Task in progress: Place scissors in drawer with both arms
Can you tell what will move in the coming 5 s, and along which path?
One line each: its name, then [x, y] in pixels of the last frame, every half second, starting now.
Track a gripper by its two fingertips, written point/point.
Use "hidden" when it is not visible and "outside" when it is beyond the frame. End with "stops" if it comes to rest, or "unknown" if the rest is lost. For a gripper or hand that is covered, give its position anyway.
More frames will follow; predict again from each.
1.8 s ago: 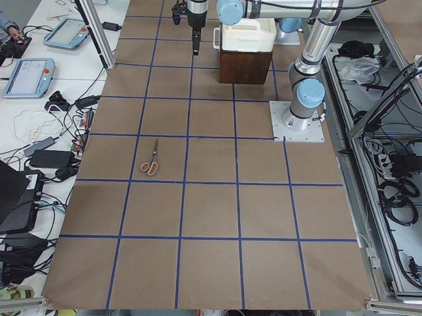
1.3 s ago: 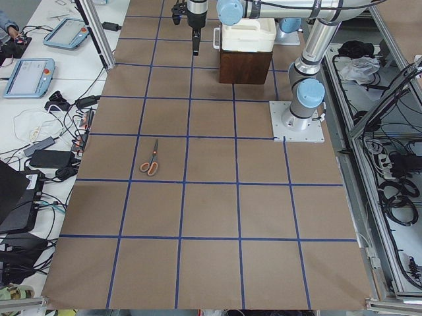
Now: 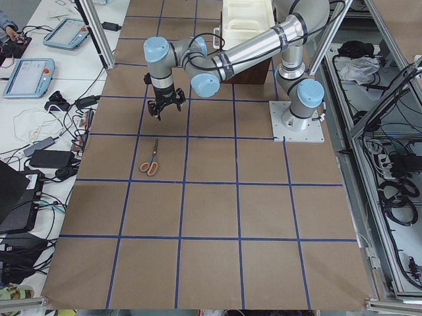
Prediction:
robot's left gripper: [161, 119]/[179, 110] [146, 138]/[166, 139] [139, 147]/[158, 151] [143, 150]/[161, 155] [148, 155]/[166, 158] [150, 159]/[166, 161] [151, 159]/[165, 161] stops
robot's right gripper: [187, 1]/outside [189, 16]/[205, 12] [193, 30]/[208, 27] [196, 39]/[211, 35] [199, 42]/[213, 38] [203, 42]/[217, 37] [205, 43]/[219, 37] [205, 45]/[219, 39] [206, 47]/[219, 41] stops

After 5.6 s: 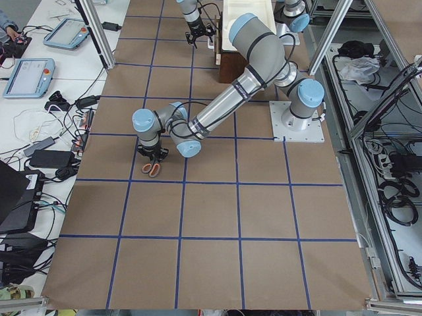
orange-handled scissors: [153, 161] [152, 155] [151, 149] [152, 140] [154, 128] [156, 117] [157, 111] [157, 108] [157, 105] stops
wooden drawer with white handle: [229, 43] [226, 43] [223, 43] [218, 43] [214, 43] [210, 43] [208, 43] stops
robot's left gripper: [153, 160]/[160, 161] [153, 159]/[159, 160] [151, 150]/[158, 151] [152, 137]/[159, 138] [154, 125]/[161, 126] [157, 113]/[163, 114] [157, 108]/[164, 109] [158, 104]/[164, 105] stops
robot's right gripper: [199, 49]/[212, 43] [195, 49]/[209, 43] [192, 49]/[206, 44] [186, 50]/[200, 45] [183, 49]/[197, 44] [179, 50]/[193, 45] [176, 49]/[190, 44] [174, 47]/[188, 43] [172, 48]/[186, 43] [172, 47]/[186, 43] [172, 43]/[187, 38]

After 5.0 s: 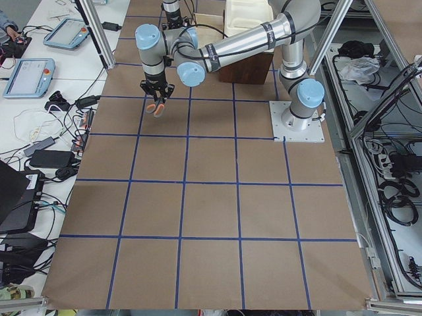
orange-handled scissors: [158, 103] [158, 103] [158, 103] [159, 99] [161, 94] [172, 69] [183, 52] [194, 40] [198, 37] [201, 38] [203, 39]
robot's left gripper: [157, 101]/[164, 102] [157, 101]/[164, 102] [158, 101]/[164, 102] [158, 101]/[165, 102] [159, 97]/[166, 98] [170, 70]/[177, 70] [184, 47]/[190, 47] [194, 39]/[200, 38] [198, 37]/[204, 36] [200, 38]/[206, 37] [202, 41]/[207, 40]
robot's right gripper: [172, 42]/[187, 38] [174, 43]/[188, 39] [174, 41]/[189, 37] [174, 29]/[189, 24] [172, 6]/outside outside outside outside outside outside outside

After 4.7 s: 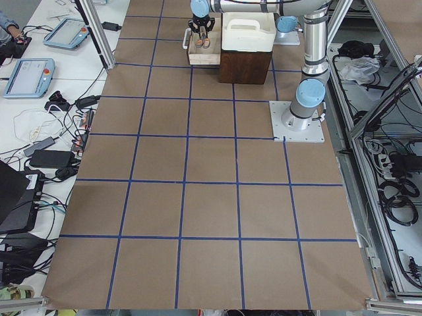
orange-handled scissors: [202, 38] [203, 40] [204, 42] [205, 44] stops
robot's left gripper: [201, 39]/[206, 38] [203, 42]/[208, 41] [203, 44]/[209, 44] [204, 45]/[209, 44] [205, 45]/[210, 45] [202, 45]/[213, 43] [196, 36]/[212, 35] [188, 29]/[204, 25] [184, 39]/[197, 29] [190, 49]/[195, 36] [201, 49]/[202, 35]

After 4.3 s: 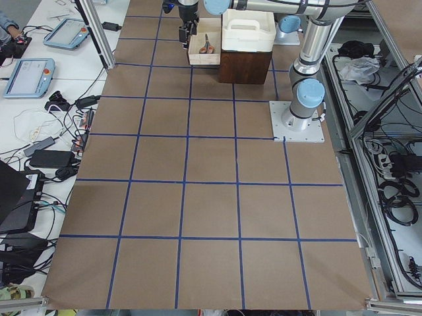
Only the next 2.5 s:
robot's left gripper: [186, 48]/[194, 36] [198, 49]/[201, 35] [204, 49]/[203, 36] stops

